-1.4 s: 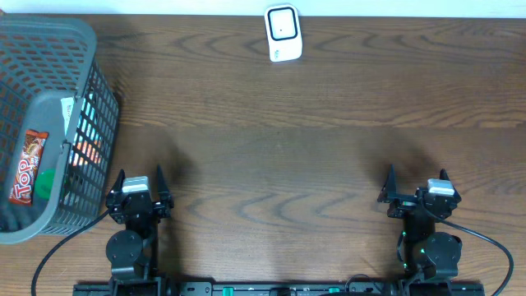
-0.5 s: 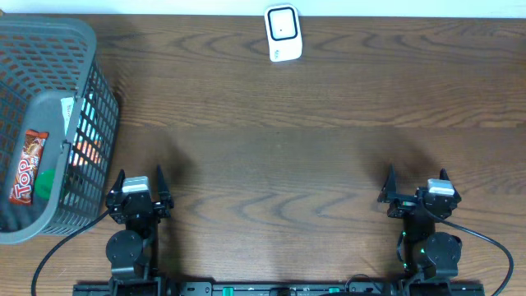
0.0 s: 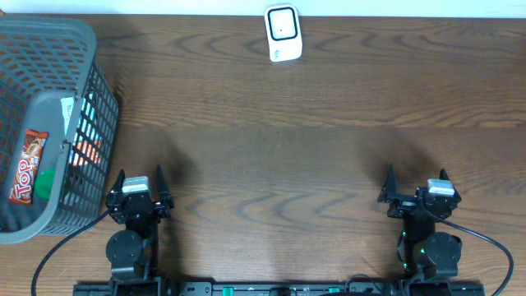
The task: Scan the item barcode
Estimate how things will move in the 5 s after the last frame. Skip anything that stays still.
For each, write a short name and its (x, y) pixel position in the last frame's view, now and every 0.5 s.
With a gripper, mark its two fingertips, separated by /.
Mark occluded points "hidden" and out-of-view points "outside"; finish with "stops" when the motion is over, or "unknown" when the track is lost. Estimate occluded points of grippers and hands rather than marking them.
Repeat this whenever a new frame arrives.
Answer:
robot's left gripper: (125, 172)/(157, 168) (125, 172)/(157, 168) (125, 172)/(157, 168) (127, 171)/(159, 168) (153, 166)/(183, 168) (155, 137)/(186, 140) (168, 154)/(196, 157) (149, 121)/(187, 120) (28, 95)/(71, 70) outside/(19, 127) (9, 181)/(45, 147)

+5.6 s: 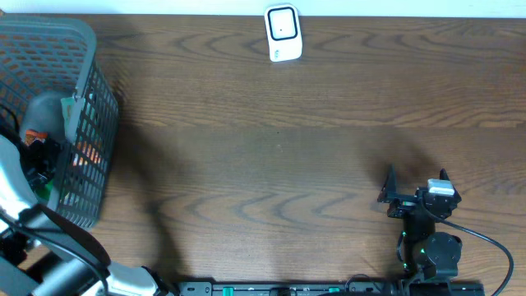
white jar with green lid: (54, 185) hidden hidden (43, 183) (118, 141) (193, 100) (255, 119) (255, 139) (241, 140) (238, 141) (236, 141)
robot's left gripper: (31, 200)/(66, 167) (48, 208)/(81, 179) (54, 208)/(76, 187) (36, 198)/(60, 176) (11, 145)/(34, 118) (144, 84)/(171, 71) (241, 125)/(264, 133) (245, 138)/(262, 153) (223, 136)/(242, 155) (217, 132)/(241, 157) (204, 124)/(244, 128)

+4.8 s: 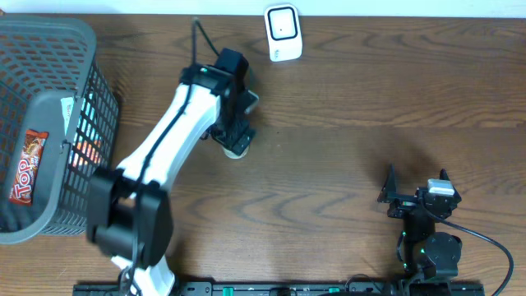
white jar with green lid: (236, 141) (236, 141) (236, 141) (236, 141) (236, 141) (237, 142) (230, 143) (215, 143) (200, 140) stops
robot's left gripper: (209, 127)/(240, 149) (214, 134)/(246, 109) (222, 152)/(237, 115) (223, 152)/(234, 118) (225, 160)/(235, 129) (228, 155)/(238, 135) (216, 145)/(242, 138) (204, 132)/(234, 145) (191, 118)/(221, 140) (185, 101)/(229, 103) (4, 119)/(54, 78)

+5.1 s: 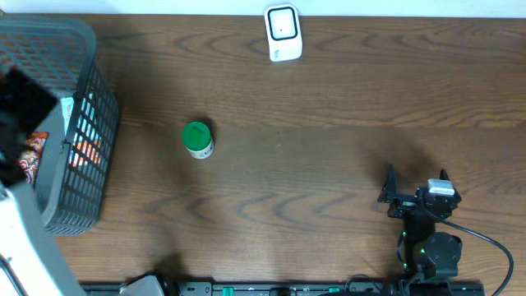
small orange packet: (86, 152) (86, 152) (86, 152) (86, 152) hidden hidden hidden hidden (277, 140) hidden hidden
robot's left gripper: outside/(30, 93) (21, 167)/(46, 125) (59, 172)/(72, 134) (83, 173)/(92, 138) (88, 177)/(94, 152) (64, 172)/(69, 151) (37, 128)/(41, 101) (195, 106)/(214, 90) (258, 138)/(280, 131) (261, 143)/(282, 137) (257, 132)/(278, 127)

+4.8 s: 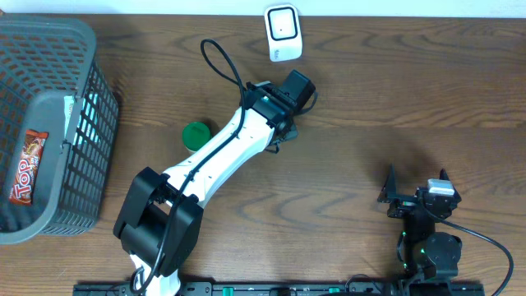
robot's left gripper: (258, 134)/(279, 128) (258, 137)/(277, 132) (266, 141)/(286, 141) (283, 165)/(303, 136) (293, 160)/(315, 131) (291, 142)/(328, 134) (281, 122)/(283, 122) (266, 126)/(268, 126) (242, 107)/(281, 109) (29, 77)/(75, 43) outside/(7, 93)

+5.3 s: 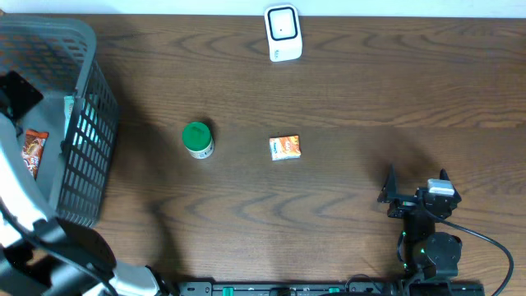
light teal pouch: (81, 120) (81, 120) (81, 120) (81, 120) (80, 119) (64, 104) (36, 83) (92, 67) (209, 67) (320, 110) (335, 146)
robot's left gripper: outside/(24, 99) (28, 134)/(65, 111) (60, 120)/(99, 110) (69, 124)/(105, 116) (75, 121)/(92, 117) (62, 115)/(78, 112) (8, 83)/(29, 76) (37, 63)/(58, 57) (217, 61)/(234, 66) (323, 113)/(336, 120) (329, 140)/(351, 143)

